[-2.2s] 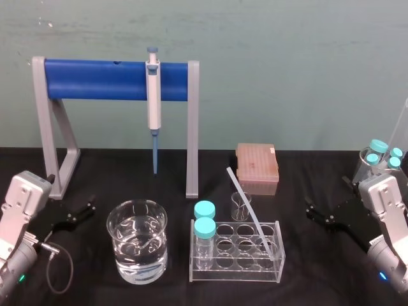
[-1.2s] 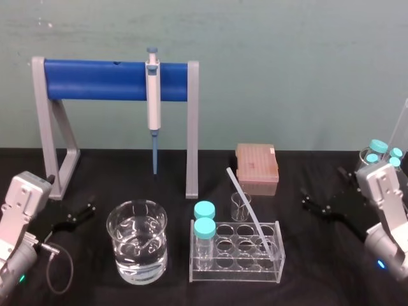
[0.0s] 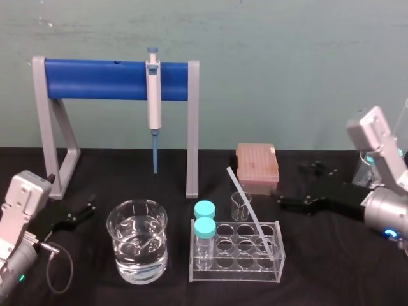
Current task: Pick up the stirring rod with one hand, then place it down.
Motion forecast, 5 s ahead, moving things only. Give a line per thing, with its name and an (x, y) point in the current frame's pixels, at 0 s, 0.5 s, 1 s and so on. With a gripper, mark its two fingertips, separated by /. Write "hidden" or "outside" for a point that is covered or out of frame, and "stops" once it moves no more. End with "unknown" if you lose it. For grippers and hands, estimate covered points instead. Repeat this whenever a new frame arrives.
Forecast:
translucent white stirring rod: (251, 214) (251, 214) (251, 214) (251, 214) (253, 213) (255, 212) (263, 208) (275, 200) (285, 186) (291, 170) (293, 163)
robot's right gripper: (269, 193)/(295, 168) (243, 205)/(268, 179) (230, 205)/(254, 179) (225, 204)/(248, 179) (227, 200)/(241, 185) (235, 195)/(238, 192) (243, 192)/(246, 190) (266, 181)/(268, 180) (274, 163)/(276, 162) (279, 147)/(281, 145) (281, 139)/(283, 137)

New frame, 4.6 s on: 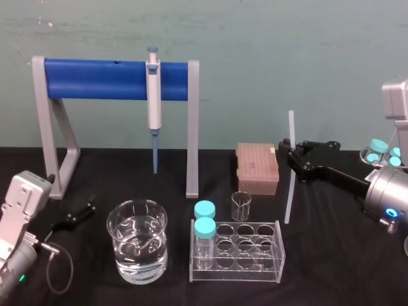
translucent white stirring rod: (293, 167) (293, 162) (293, 163) (293, 163) (293, 163) (293, 163) (293, 163) (292, 161) (285, 160) (274, 167) (270, 178)
robot's right gripper: (279, 145)/(282, 143) (280, 140)/(283, 138) (279, 141)/(281, 139) (279, 141)/(281, 139) (279, 141)/(281, 139) (279, 141)/(281, 139) (279, 141)/(281, 139) (279, 141)/(281, 139) (272, 138)/(275, 136) (259, 144)/(261, 143) (254, 155)/(257, 154)

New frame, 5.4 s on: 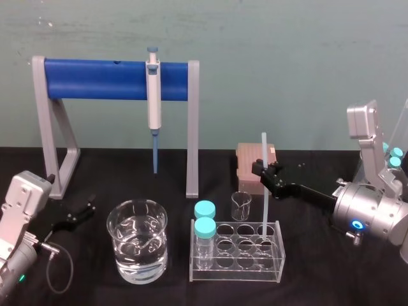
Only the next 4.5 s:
translucent white stirring rod: (266, 186) (266, 198) (263, 196) (264, 198) (265, 199) (265, 202) (262, 206) (259, 211) stops
robot's right gripper: (252, 165)/(255, 163) (253, 176)/(255, 175) (250, 175)/(252, 173) (250, 178)/(252, 177) (251, 184)/(253, 183) (247, 185)/(256, 177) (243, 187)/(263, 171) (264, 187)/(291, 169) (289, 181)/(325, 168) (291, 179)/(326, 167)

